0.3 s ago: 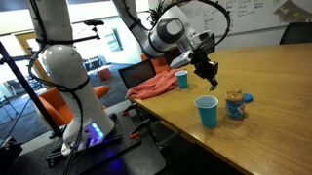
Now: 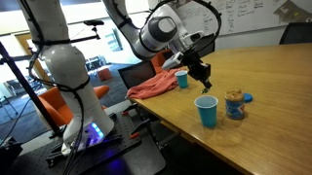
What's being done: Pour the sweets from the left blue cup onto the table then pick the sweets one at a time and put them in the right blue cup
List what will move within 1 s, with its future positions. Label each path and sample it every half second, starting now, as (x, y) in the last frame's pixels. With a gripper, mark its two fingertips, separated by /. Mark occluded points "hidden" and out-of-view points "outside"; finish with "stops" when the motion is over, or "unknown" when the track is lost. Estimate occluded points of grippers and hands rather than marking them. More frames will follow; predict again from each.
gripper: (209, 86)/(209, 86) (208, 85)/(202, 86) (209, 78)/(196, 80)

